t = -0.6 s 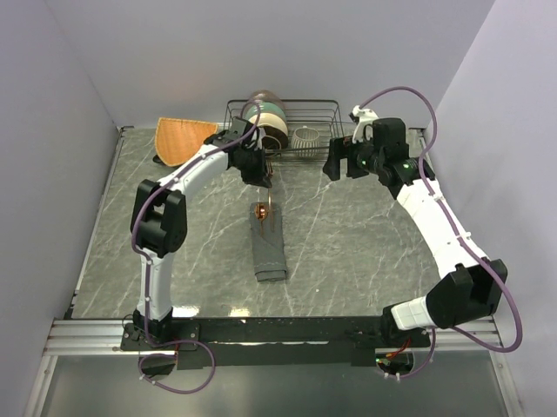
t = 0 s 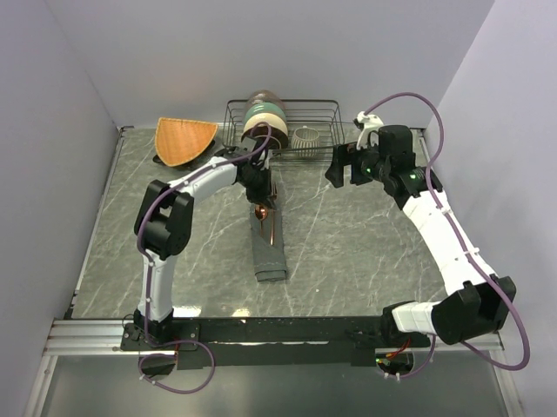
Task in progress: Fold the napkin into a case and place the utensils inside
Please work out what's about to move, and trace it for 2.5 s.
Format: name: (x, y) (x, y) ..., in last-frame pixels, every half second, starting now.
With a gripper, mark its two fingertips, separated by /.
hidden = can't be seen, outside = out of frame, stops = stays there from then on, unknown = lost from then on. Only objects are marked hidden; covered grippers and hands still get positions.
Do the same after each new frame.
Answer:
copper fork: (273, 214) (276, 224) (276, 227) (275, 234) stops
robot's left gripper: (274, 207)/(274, 207) (276, 219)/(276, 219) (276, 223)/(276, 223) (274, 230)/(275, 230) (268, 219)/(281, 217) (215, 132)/(242, 129)
robot's right gripper: (327, 174)/(353, 168) (328, 180)/(353, 172) (328, 184)/(352, 175) (329, 186)/(353, 177) (328, 183)/(352, 174) (342, 155)/(368, 150)

